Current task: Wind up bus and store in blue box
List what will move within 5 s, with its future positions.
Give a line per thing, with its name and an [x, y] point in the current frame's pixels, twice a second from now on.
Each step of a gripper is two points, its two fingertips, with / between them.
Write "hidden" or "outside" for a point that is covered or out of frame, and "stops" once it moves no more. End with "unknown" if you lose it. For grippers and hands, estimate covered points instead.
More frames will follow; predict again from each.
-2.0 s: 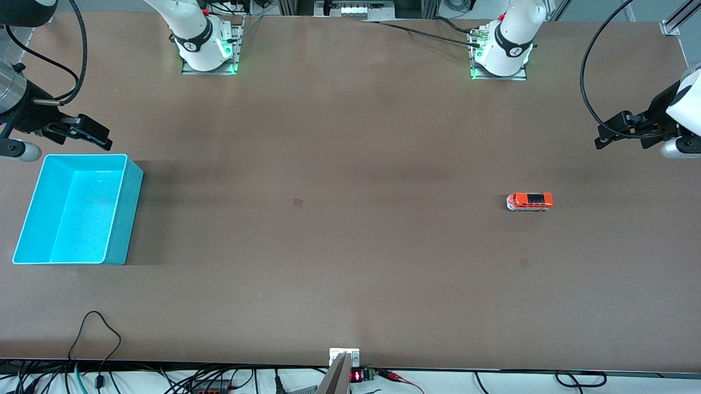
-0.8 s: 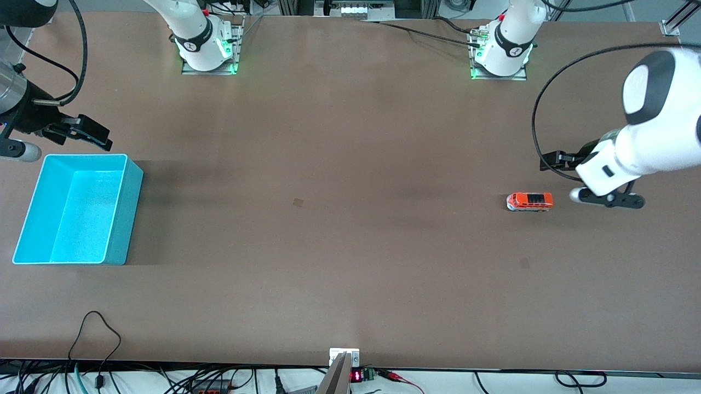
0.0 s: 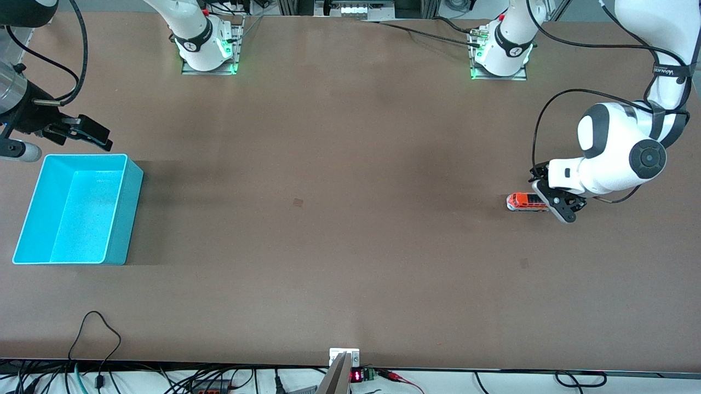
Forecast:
orange toy bus: [529, 201] [529, 201] [529, 201] [529, 201] [529, 201] [530, 205] [530, 205] [530, 205] [533, 205] [550, 205] [569, 203]
robot's left gripper: [532, 181]/[552, 205] [536, 188]/[545, 215] [536, 188]/[543, 215] [533, 191]/[540, 217] [532, 193]/[537, 218] [532, 199]/[535, 214] [530, 199]/[533, 214] [530, 199]/[533, 214] [533, 198]/[535, 213] [550, 198]/[554, 212] [572, 196]/[576, 211]

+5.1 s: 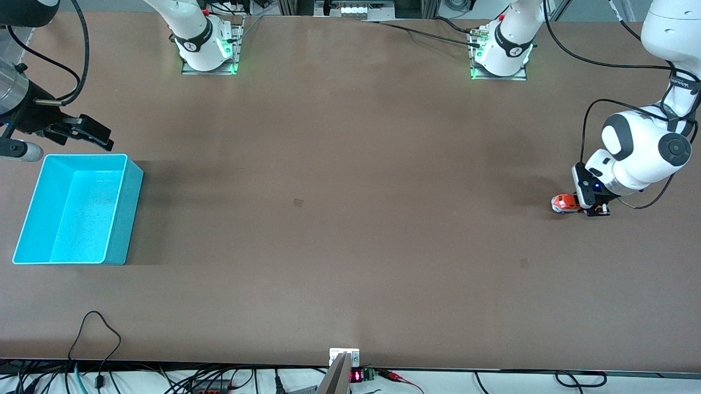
orange toy bus: [574, 202] [533, 202] [492, 202] [420, 203] [322, 206] [259, 208] [205, 210] [153, 212] stops
robot's left gripper: [575, 196]/[580, 211] [568, 185]/[571, 212] [573, 185]/[575, 215] [558, 195]/[562, 226] [541, 205]/[554, 237] [561, 217]/[591, 243] [577, 211]/[619, 224] [609, 195]/[651, 195] [609, 176]/[649, 170] [605, 177]/[646, 174] [599, 172]/[640, 170]
robot's right gripper: [67, 141]/[109, 147] [67, 141]/[109, 147] [67, 141]/[109, 147] [67, 142]/[109, 147] [68, 143]/[110, 149] [76, 149]/[117, 154] [85, 153]/[126, 154] [100, 168]/[136, 153] [111, 194]/[131, 166] [124, 210]/[131, 180] [141, 220]/[143, 192]

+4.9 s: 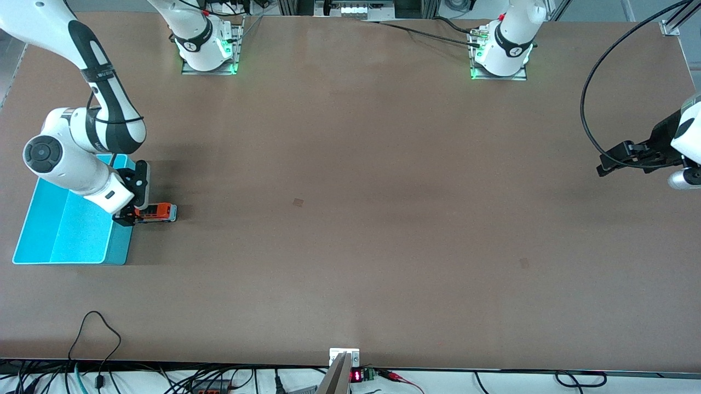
orange toy bus: [153, 212] [150, 213] [146, 214] [143, 216] [115, 210] [86, 204] [86, 200] stops
robot's right gripper: [139, 219]/[141, 191] [145, 223]/[148, 196] [150, 221]/[152, 205] [131, 220]/[142, 206] [89, 220]/[106, 208] [64, 204]/[82, 200] [87, 198]/[104, 199] [75, 197]/[92, 198] [82, 198]/[98, 199] [60, 200]/[91, 201] [14, 189]/[55, 187]

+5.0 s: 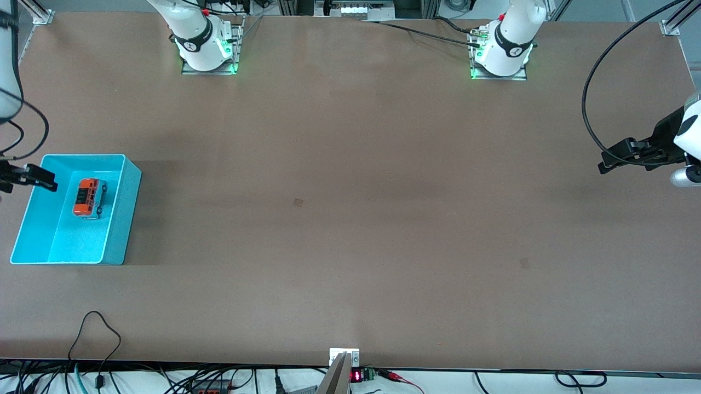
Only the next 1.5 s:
robot's right gripper: [14, 189]/[55, 188] [40, 152]/[82, 149] [59, 146]/[103, 144] [55, 145]/[98, 144]

